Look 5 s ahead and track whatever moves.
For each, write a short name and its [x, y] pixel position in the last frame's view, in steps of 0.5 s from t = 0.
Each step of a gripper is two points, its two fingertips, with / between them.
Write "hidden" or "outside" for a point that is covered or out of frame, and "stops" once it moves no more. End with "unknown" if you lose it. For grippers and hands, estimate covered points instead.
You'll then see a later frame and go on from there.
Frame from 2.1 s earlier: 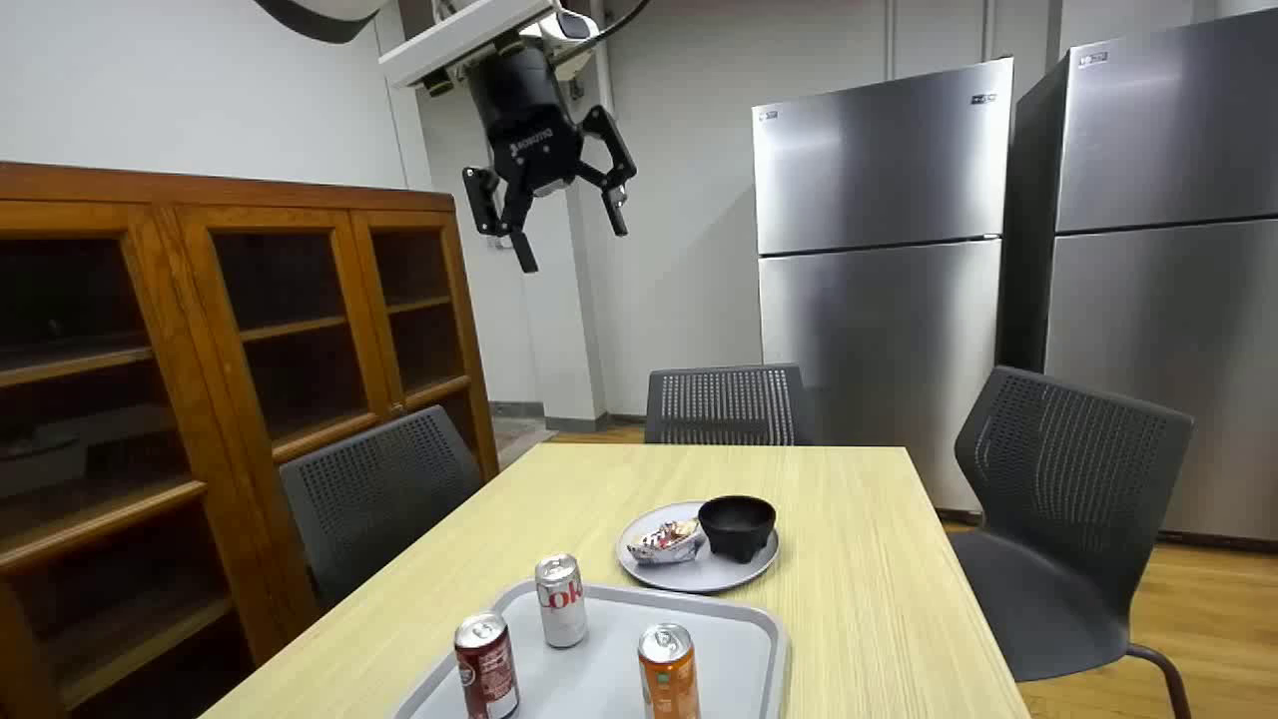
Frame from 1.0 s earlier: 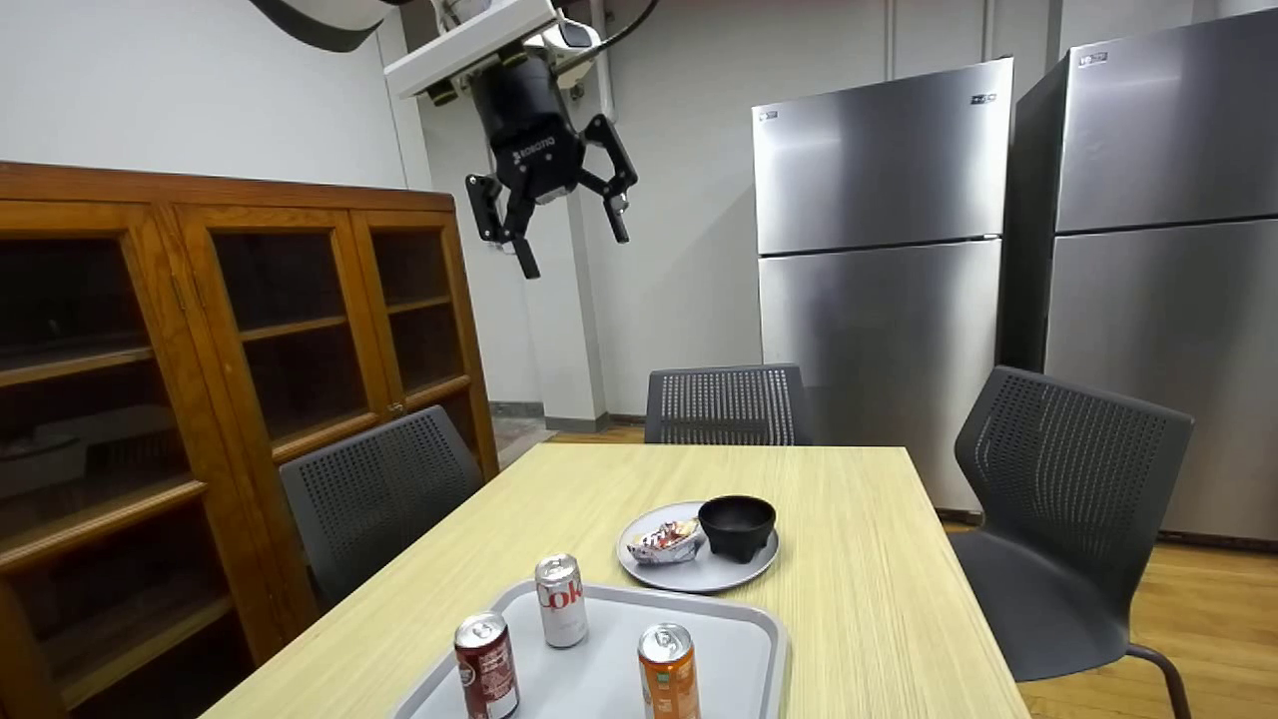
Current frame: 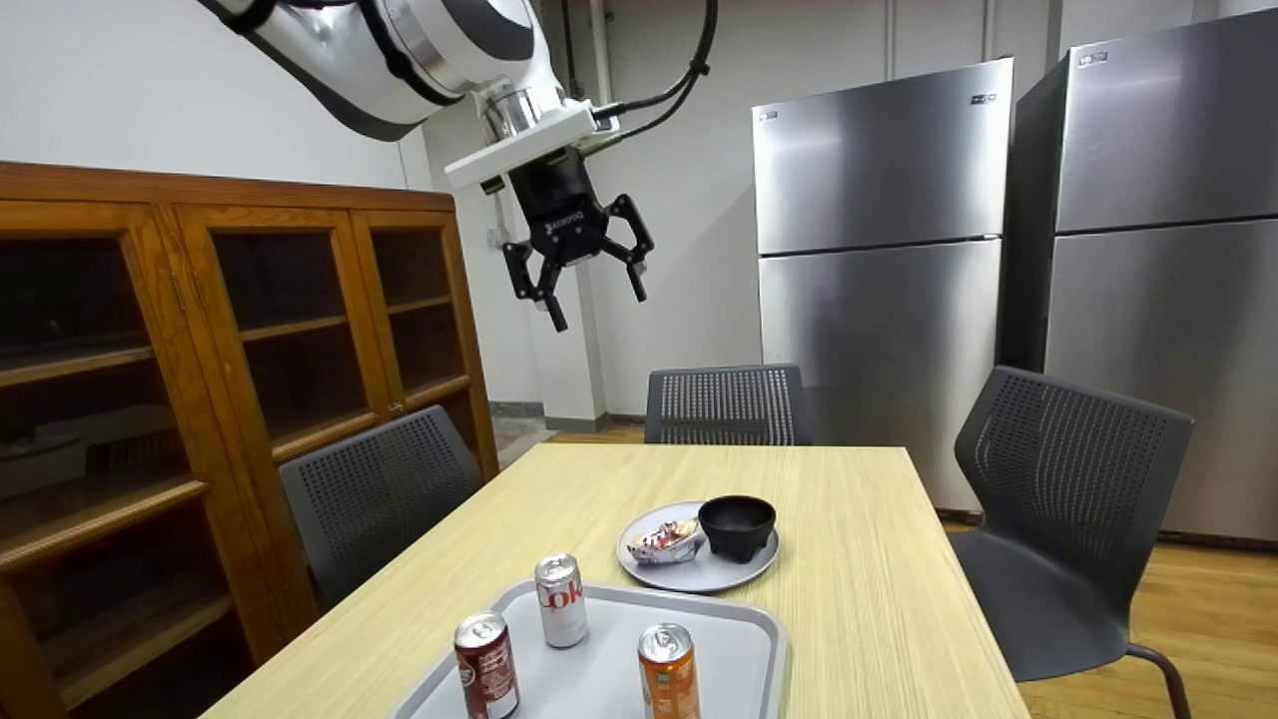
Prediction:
gripper: [643, 300]/[569, 329] [645, 332]/[573, 358] [645, 358]/[576, 383] [646, 386]/[580, 408] [653, 411]/[589, 432] [659, 437]/[598, 457] [665, 459]/[608, 478] [672, 479]/[617, 498] [678, 496]/[623, 513] [679, 509]/[626, 523] [685, 517]/[631, 529]

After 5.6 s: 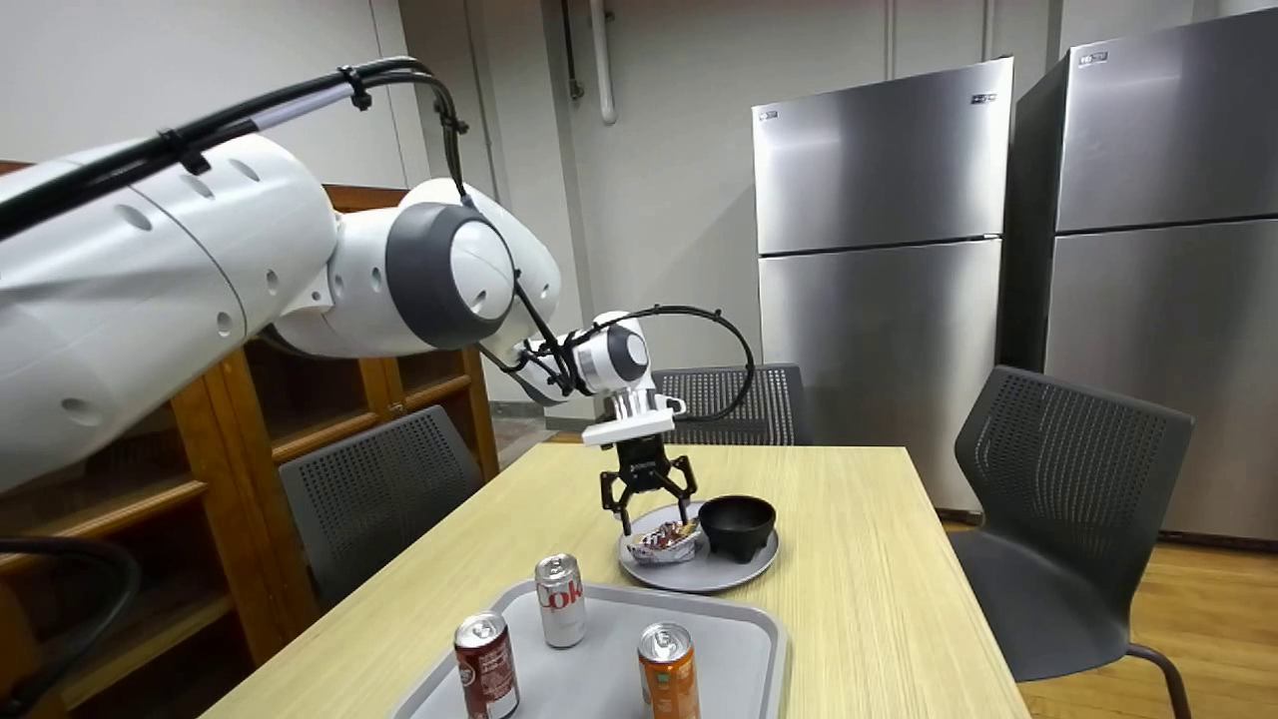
snack packet: [667, 541] [667, 541] [664, 534] [659, 525] [655, 515] [627, 499] [594, 503] [561, 513] [566, 538] stops
gripper: [685, 525]/[632, 535] [684, 531]/[636, 540] [671, 544]/[655, 546] [667, 543]/[667, 543] [660, 510]/[659, 510] [635, 492]/[635, 492] [593, 496]/[593, 496] [566, 506]/[566, 506] [568, 514]/[561, 515] [586, 485]/[549, 494] [597, 447]/[545, 459]

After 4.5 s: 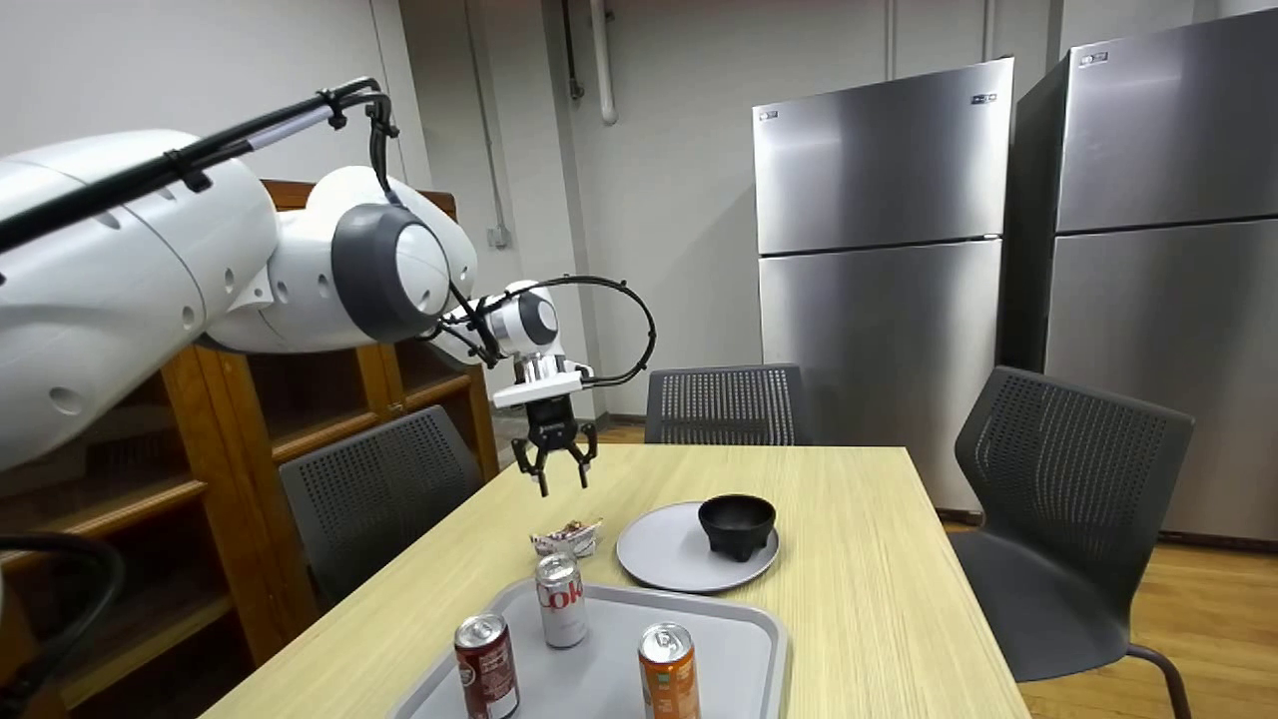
gripper: [585, 488]/[550, 496] [597, 449]/[545, 461] [605, 434]/[550, 446] [638, 440]/[581, 451] [671, 456]/[613, 466] [680, 456]/[622, 466] [687, 464]/[630, 474] [706, 478]/[651, 489] [722, 493]/[669, 502] [728, 502]/[676, 511] [729, 509]/[679, 517]

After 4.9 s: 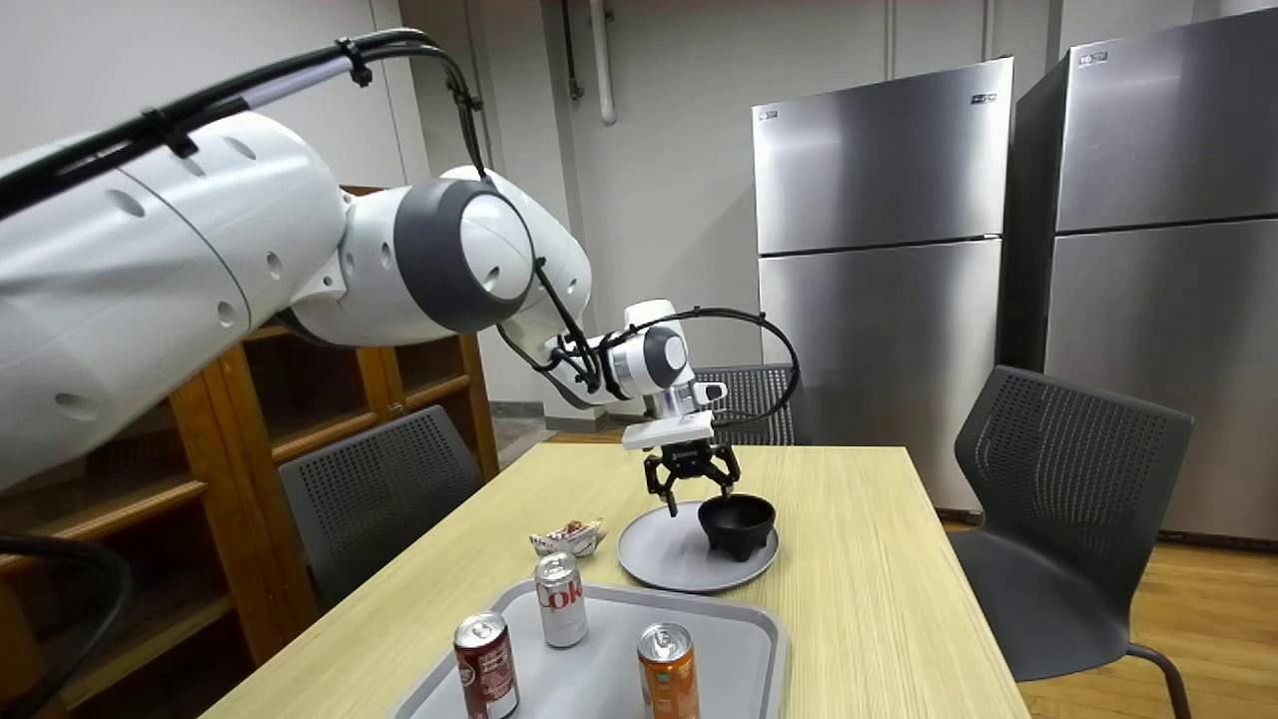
black bowl: [737, 527] [741, 521] [745, 514] [748, 503] [766, 498] [807, 517] [836, 543] [845, 557] stops
gripper: [729, 507]/[678, 516] [723, 515]/[694, 520] [713, 512]/[709, 512] [715, 501]/[710, 502] [735, 494]/[731, 495] [774, 511]/[769, 512] [800, 537]/[795, 538] [807, 548]/[802, 548] [823, 530]/[783, 534] [804, 497]/[743, 503] [744, 491]/[681, 498]

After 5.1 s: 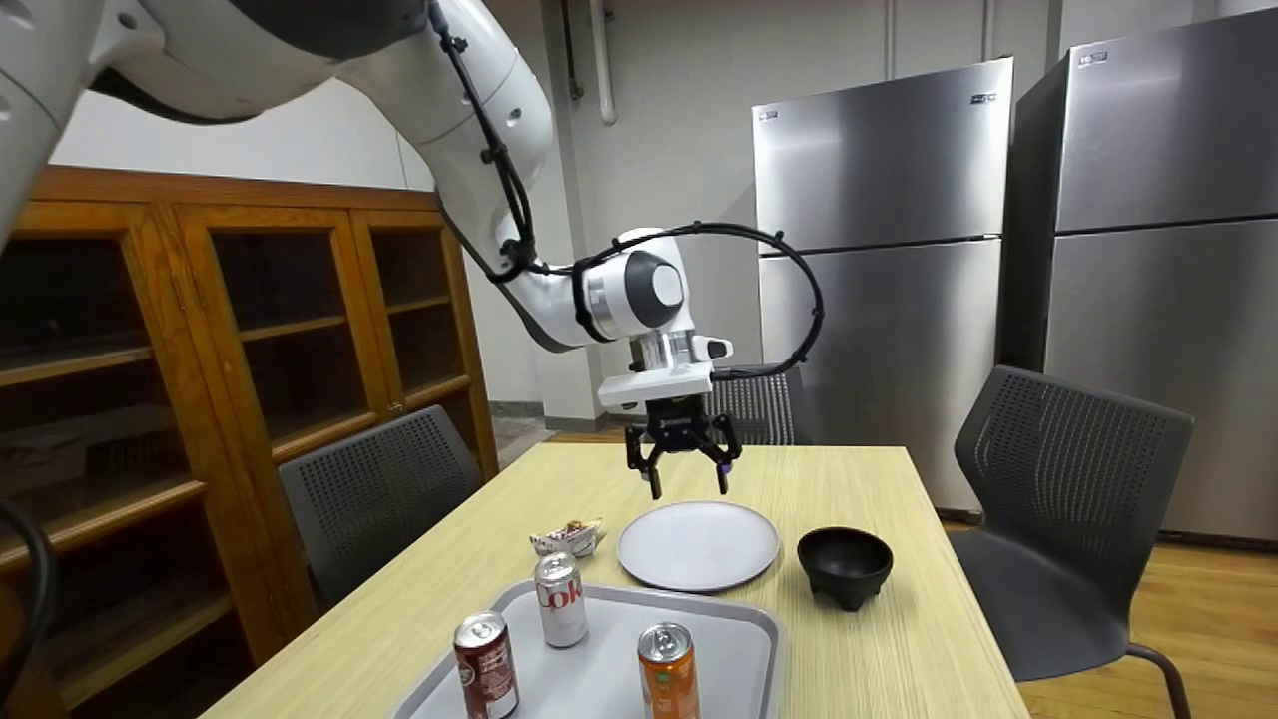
silver Diet Coke can: [561, 601] [561, 601] [561, 601] [561, 601] [561, 601] [561, 601] [561, 601] [561, 601] [561, 601] [565, 583] [570, 559]
gripper: [724, 492]/[661, 499] [661, 496]/[602, 500] [656, 501]/[597, 505] [653, 505]/[596, 508] [638, 521]/[581, 521] [609, 539]/[552, 539] [593, 569]/[534, 567] [586, 582]/[526, 580] [583, 581]/[529, 578] [576, 576]/[537, 574] [583, 545]/[545, 543]

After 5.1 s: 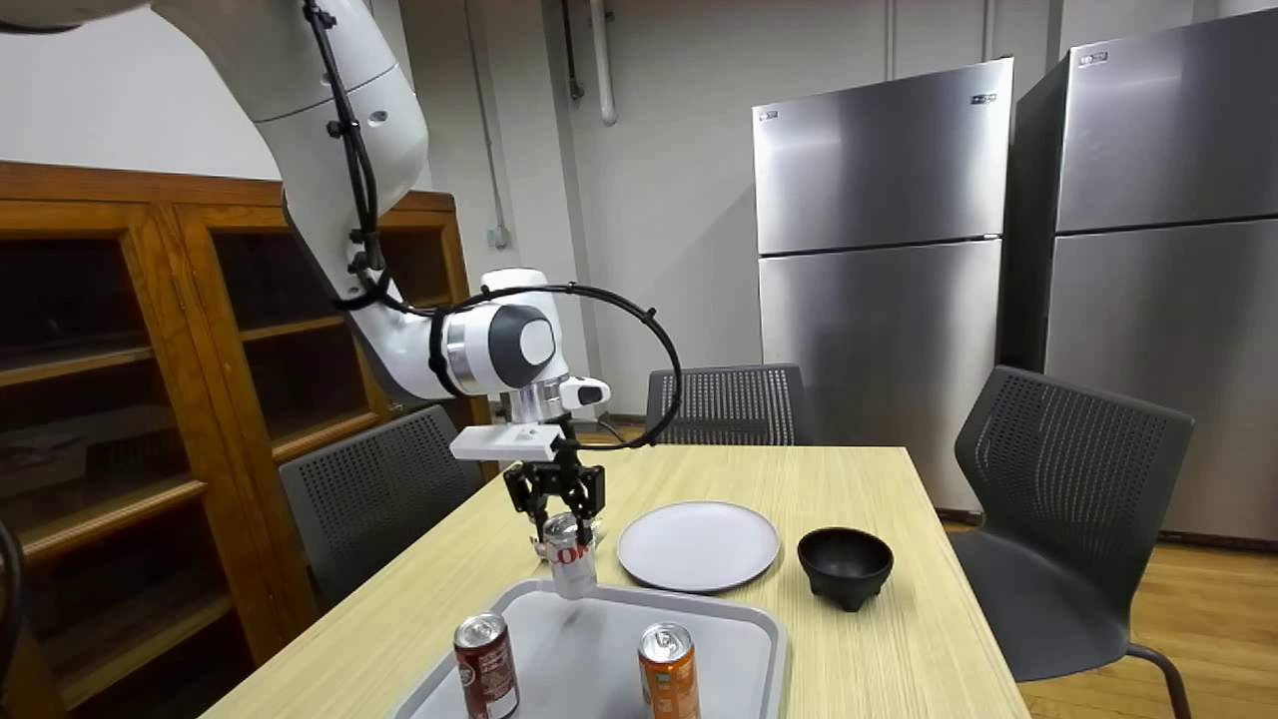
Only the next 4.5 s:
silver Diet Coke can: [571, 555] [601, 527] [634, 508] [654, 501] [676, 507] [685, 505] stops
gripper: [586, 542]/[548, 540] [617, 514]/[582, 512] [648, 497]/[614, 494] [669, 490]/[637, 488] [692, 494]/[661, 492] [701, 495]/[671, 491] [708, 489]/[669, 484] [711, 454]/[666, 450] [695, 435]/[650, 432] [666, 432]/[618, 430]

